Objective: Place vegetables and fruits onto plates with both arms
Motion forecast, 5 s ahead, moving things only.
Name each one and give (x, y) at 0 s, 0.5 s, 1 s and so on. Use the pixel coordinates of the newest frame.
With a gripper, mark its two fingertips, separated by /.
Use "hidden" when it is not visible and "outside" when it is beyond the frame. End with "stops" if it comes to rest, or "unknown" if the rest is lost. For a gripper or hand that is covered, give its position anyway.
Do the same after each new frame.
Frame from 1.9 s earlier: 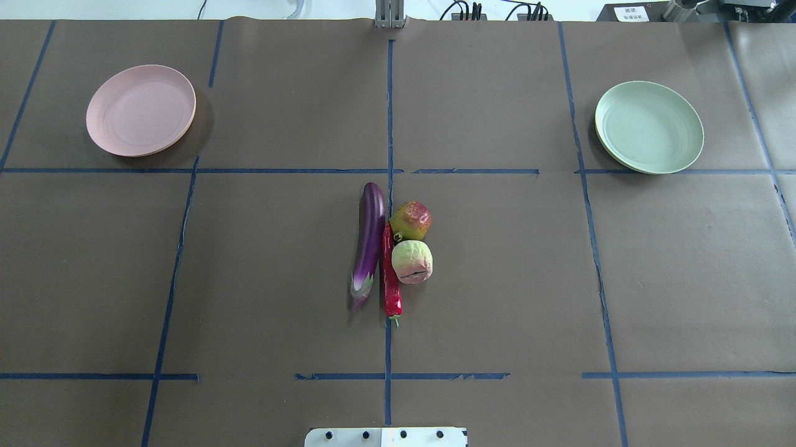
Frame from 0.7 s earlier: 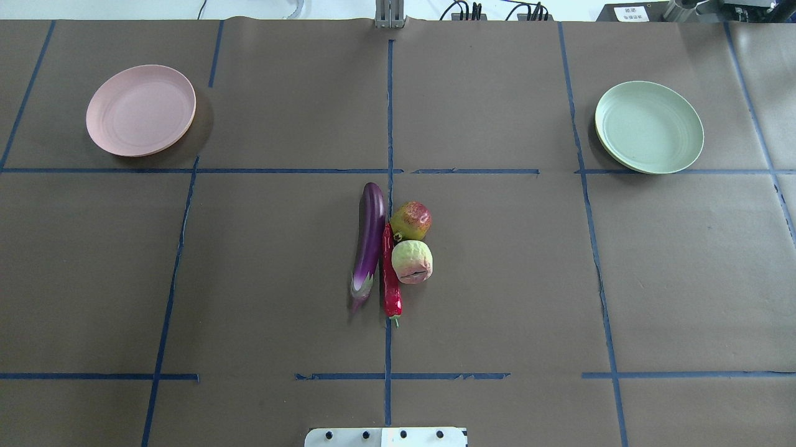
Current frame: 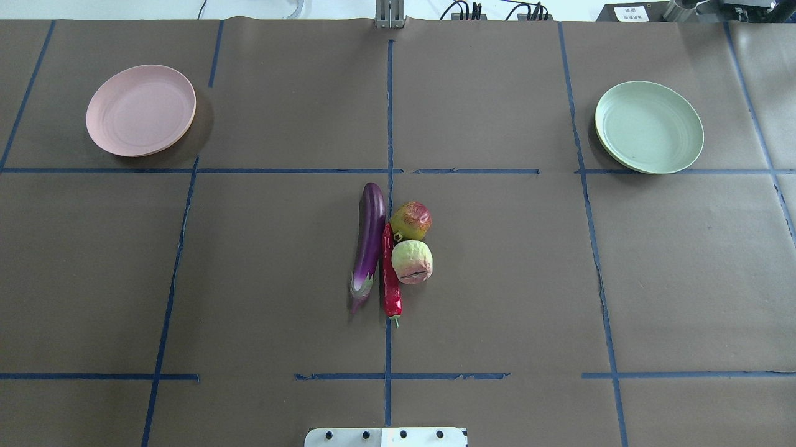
pale green-pink peach: (412, 262) (412, 262) (412, 262) (412, 262) (412, 262) (412, 262) (412, 262) (412, 262) (412, 262) (445, 250) (479, 238)
robot's right gripper: outside outside (789, 235)/outside (607, 197)/(640, 189) (457, 206)/(499, 201) (399, 219)/(447, 217) (385, 224)/(434, 226) (386, 238)/(435, 238) (390, 255)/(438, 253) (397, 258)/(435, 257) (460, 232)/(499, 231)

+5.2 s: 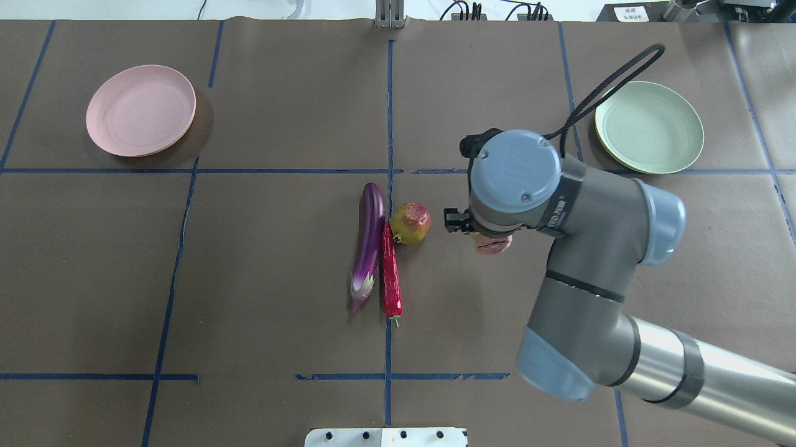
purple eggplant: (369, 245) (369, 245) (369, 245) (369, 245) (369, 245) (369, 244) (349, 219) (266, 141) (190, 116) (151, 107) (145, 106)
pale green-pink peach: (491, 233) (610, 164) (662, 122) (665, 125) stops
robot's left gripper: outside (148, 194)/(194, 189) (274, 220)/(320, 214) (317, 254)/(363, 259) (337, 266)/(375, 278) (346, 271)/(379, 282) (351, 250)/(366, 253) (273, 173)/(289, 169) (188, 145)/(201, 140) (157, 135)/(170, 131) (147, 134)/(160, 130)
robot's right gripper: (494, 220)/(534, 216) (593, 162)/(633, 153) (644, 122)/(681, 113) (650, 118)/(695, 106) (650, 121)/(697, 109) (636, 123)/(682, 111) (546, 152)/(591, 151) (454, 179)/(500, 186) (389, 196)/(434, 211) (390, 211)/(432, 228) (393, 223)/(435, 239)

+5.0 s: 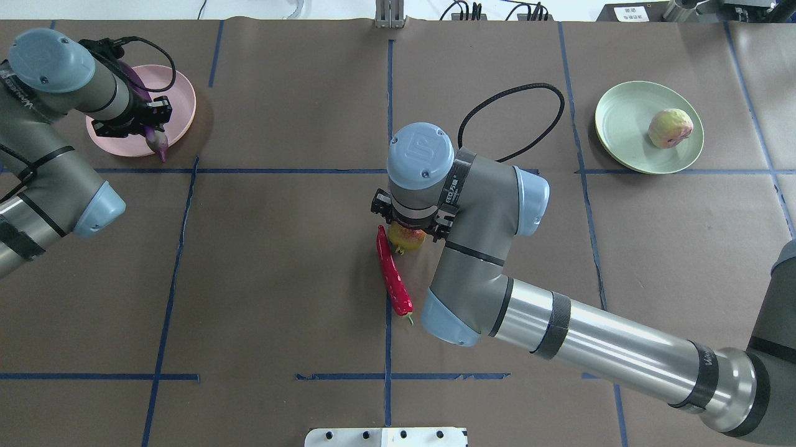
red chili pepper: (394, 274) (394, 274) (394, 274) (394, 274) (394, 274) (394, 274) (394, 274) (394, 274) (395, 274) (373, 192) (305, 127)
red-green pomegranate: (407, 231) (410, 230) (447, 190) (545, 130) (617, 101) (630, 98) (644, 94) (636, 107) (630, 109) stops
robot's left gripper: (147, 134)/(159, 129) (141, 125)/(163, 119) (157, 113)/(199, 98) (235, 150)/(276, 129) (309, 195)/(353, 177) (341, 228)/(387, 211) (369, 270)/(414, 258) (380, 286)/(417, 275) (392, 286)/(405, 282) (368, 202)/(380, 197) (266, 120)/(279, 117)
robot's right gripper: (393, 223)/(435, 239) (394, 227)/(429, 241) (420, 186)/(455, 200) (535, 123)/(574, 129) (631, 95)/(671, 94) (637, 98)/(680, 96) (627, 98)/(672, 97) (621, 117)/(666, 118) (623, 121)/(670, 123) (628, 125)/(675, 127) (648, 149)/(696, 151)

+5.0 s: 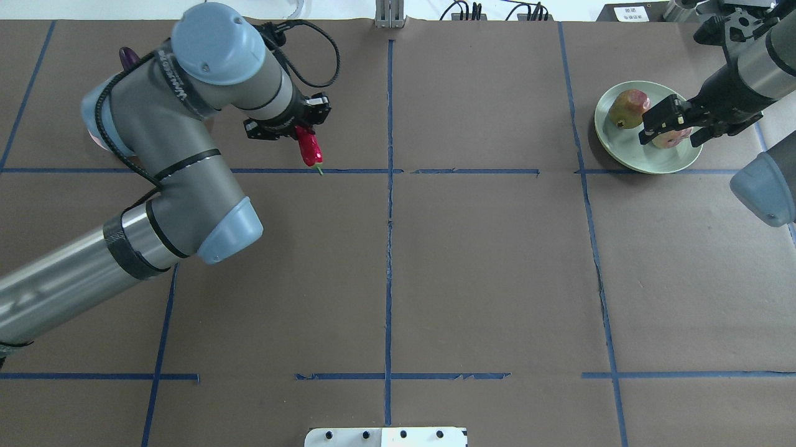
red chili pepper: (301, 123) (163, 82) (123, 98) (117, 109) (126, 111) (131, 115) stops
robot's left gripper: (259, 118)/(273, 114) (157, 94)/(171, 93) (104, 101)/(117, 101) (79, 103)/(112, 105) (46, 88)/(94, 93) outside outside outside outside outside outside
robot's right gripper: (650, 151)/(698, 153) (662, 165)/(711, 168) (663, 166)/(711, 168) (662, 164)/(710, 167) (696, 163)/(746, 167) outside outside outside outside outside outside

